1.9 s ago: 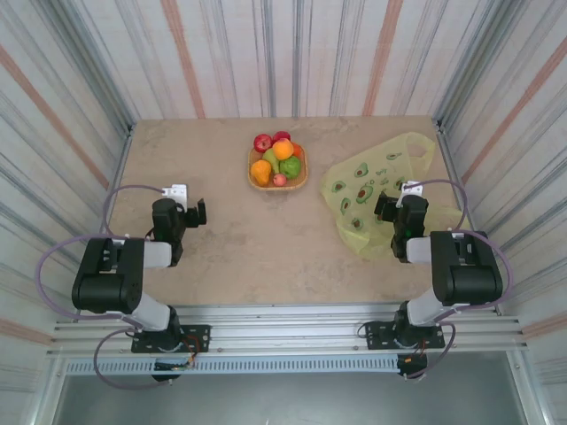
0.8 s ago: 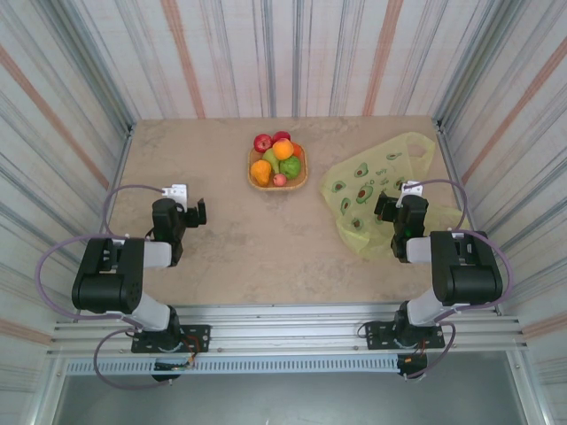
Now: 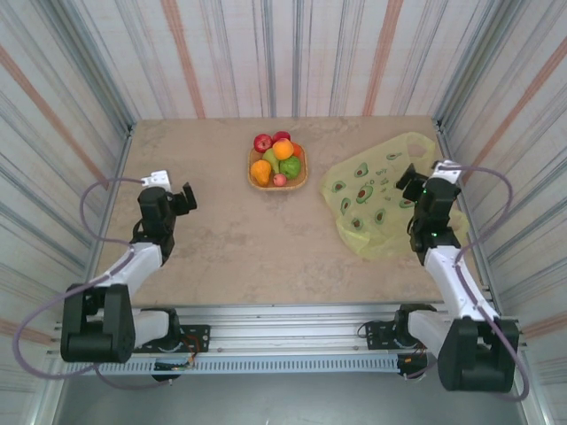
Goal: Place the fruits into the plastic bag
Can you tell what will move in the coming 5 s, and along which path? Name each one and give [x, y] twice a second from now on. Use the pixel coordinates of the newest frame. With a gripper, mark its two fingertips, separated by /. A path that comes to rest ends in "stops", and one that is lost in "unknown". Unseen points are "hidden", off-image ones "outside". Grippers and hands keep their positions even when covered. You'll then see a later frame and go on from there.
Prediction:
yellow-green avocado-print plastic bag: [384, 199] [384, 199] [384, 199] [387, 185] [405, 133] [384, 179] [383, 223] [383, 231] stops
robot's left gripper: [156, 191]/[187, 185] [194, 192]/[219, 182] [223, 200]/[248, 195] [223, 205]/[250, 200] [220, 203]/[246, 198] [215, 207]/[242, 202] [227, 209]/[254, 207] [228, 209]/[255, 207] [225, 210]/[252, 208] [218, 208]/[247, 206] [223, 212]/[251, 211]
robot's right gripper: [411, 166]/[443, 179] [397, 164]/[426, 177] [393, 154]/[413, 166] [397, 152]/[397, 152] [415, 86]/[415, 86] [358, 198]/[359, 197] [369, 211]/[381, 212] [347, 204]/[381, 204] [365, 227]/[380, 222] [382, 208]/[382, 208] [340, 203]/[372, 197]

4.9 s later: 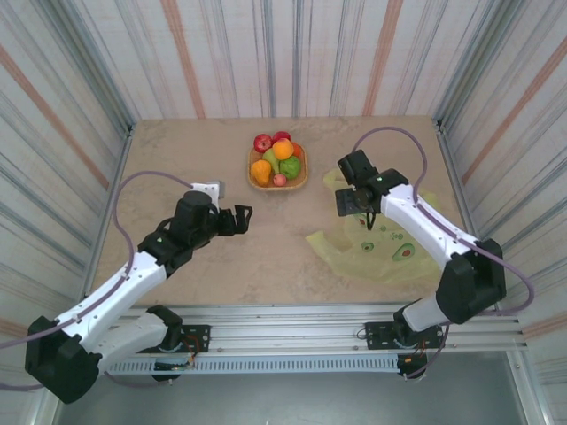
yellow-green avocado-print plastic bag: [383, 232] [380, 228] [372, 227] [362, 228] [355, 228] [352, 225] [348, 221] [348, 218] [341, 217] [339, 216] [349, 213]
robot's left gripper: [222, 211]/[250, 209] [221, 214]/[249, 212] [219, 213]/[248, 212] [246, 206]/[273, 215] [290, 184]/[307, 197] [300, 183]/[300, 183] [295, 182]/[295, 182] [291, 181]/[292, 181] [278, 180]/[278, 180] [283, 186]/[283, 186] [276, 186]/[297, 187]
robot's right gripper: [346, 205]/[378, 200] [347, 205]/[368, 197] [357, 191]/[357, 191] [326, 193]/[326, 193] [318, 194]/[318, 194] [326, 192]/[333, 188] [328, 206]/[356, 191] [334, 228]/[364, 212] [347, 225]/[372, 214] [353, 208]/[356, 207] [382, 196]/[382, 196]

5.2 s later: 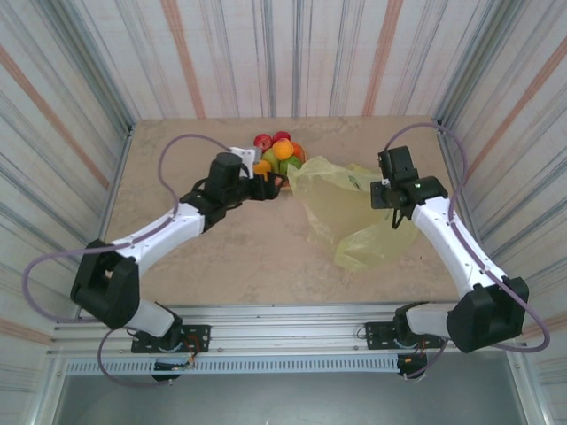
yellow-green avocado-print plastic bag: [354, 212] [353, 209] [352, 209] [353, 211] [353, 211] [351, 212] [349, 213] [344, 213] [338, 213] [332, 213] [336, 216]
yellow-orange mango: [260, 172] [260, 172] [260, 172] [261, 173] [263, 174] [258, 179] [248, 186] [263, 194] [293, 202] [323, 209] [334, 211]
robot's left gripper: [260, 178]/[283, 178] [236, 175]/[258, 170] [248, 166]/[268, 161] [253, 169]/[273, 165] [254, 172]/[274, 168] [254, 173]/[271, 170] [234, 171]/[252, 167] [256, 226]/[272, 231] [291, 219]/[307, 228] [314, 208]/[331, 214] [323, 204]/[347, 212]
robot's right gripper: [385, 194]/[385, 194] [376, 193]/[376, 193] [376, 190]/[376, 190] [377, 190]/[378, 190] [378, 191]/[378, 191] [378, 191]/[378, 191] [375, 191]/[375, 191] [366, 194]/[366, 194] [356, 198]/[356, 198] [341, 199]/[341, 199] [343, 197]/[343, 197]

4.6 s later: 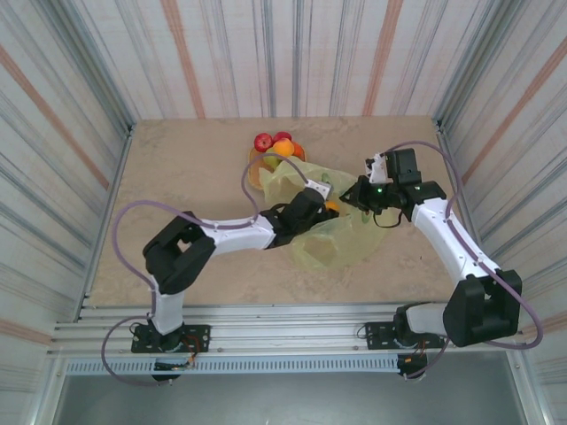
yellow-green avocado-print plastic bag: [330, 213] [337, 216] [344, 219] [345, 219] [344, 217] [343, 193] [353, 206] [355, 214] stops
yellow-orange mango: [329, 211] [335, 212] [341, 212] [342, 212] [343, 211] [349, 215] [374, 210] [363, 219] stops
robot's left gripper: [319, 208]/[337, 214] [321, 204]/[345, 211] [289, 220]/[312, 230] [273, 241]/[295, 244] [305, 237]/[309, 237] [316, 208]/[317, 208] [297, 217]/[310, 217] [256, 180]/[273, 177] [266, 173]/[278, 172] [272, 170]/[277, 170] [269, 174]/[270, 174]
robot's right gripper: [340, 197]/[341, 197] [346, 196]/[346, 196] [354, 196]/[354, 196] [354, 196]/[354, 197] [355, 196]/[355, 196] [380, 183]/[380, 183] [384, 188]/[385, 188] [379, 183]/[379, 183] [378, 182]/[378, 182] [376, 184]/[376, 184] [374, 186]/[375, 186]

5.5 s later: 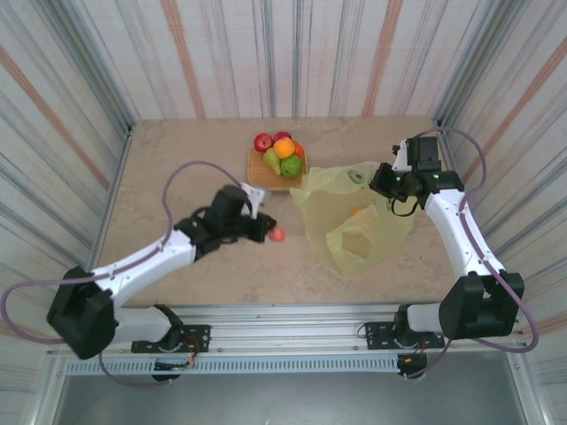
yellow-orange mango: [361, 218] [358, 218] [355, 221] [353, 225] [353, 226] [355, 226] [357, 223] [357, 220] stops
small pink peach: [276, 234] [311, 239] [325, 212] hidden [343, 207] [344, 208] [344, 207] stops
robot's left gripper: [274, 222]/[275, 223] [318, 225]/[318, 225] [328, 201]/[329, 201] [339, 192]/[344, 194] [322, 191]/[337, 198] [292, 204]/[309, 214] [243, 160]/[266, 158] [259, 146]/[286, 146] [271, 143]/[294, 143] [277, 146]/[295, 146] [279, 145]/[293, 145]
robot's right gripper: [369, 183]/[369, 183] [362, 184]/[362, 184] [355, 192]/[355, 192] [358, 190]/[358, 190] [369, 193]/[369, 193] [369, 191]/[370, 191] [368, 188]/[369, 188] stops

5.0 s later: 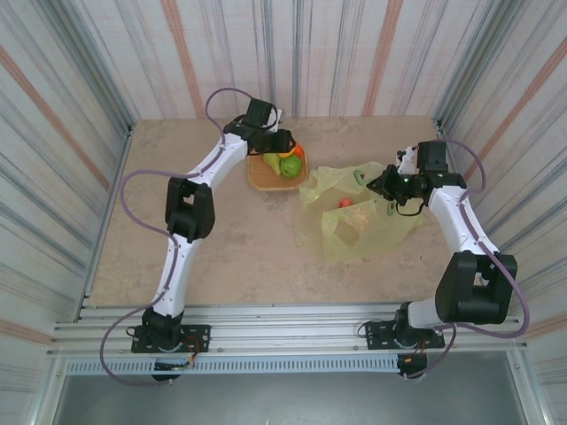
yellow-green avocado-print plastic bag: [357, 212] [357, 209] [356, 206] [354, 203] [350, 205] [350, 200] [353, 201] [355, 207] [355, 210] [357, 204] [359, 193]
round orange: [285, 147] [279, 181] [296, 230] [312, 215] [330, 198] [335, 194] [330, 204] [330, 213] [338, 219] [340, 217] [345, 213]
robot's left gripper: [279, 145]/[293, 145] [256, 168]/[271, 167] [300, 238]/[314, 245] [307, 212]/[322, 215] [319, 196]/[335, 197] [330, 187]/[348, 188] [328, 189]/[351, 190] [304, 200]/[326, 204] [280, 223]/[302, 225] [297, 224]/[310, 224] [318, 220]/[318, 220]
robot's right gripper: [368, 185]/[368, 185] [367, 182]/[367, 182] [366, 182]/[366, 182] [364, 183]/[364, 183] [358, 189]/[358, 189] [355, 188]/[355, 188] [363, 187]/[363, 187] [369, 192]/[369, 192] [369, 192]/[369, 192] [369, 192]/[369, 192] [378, 182]/[378, 182]

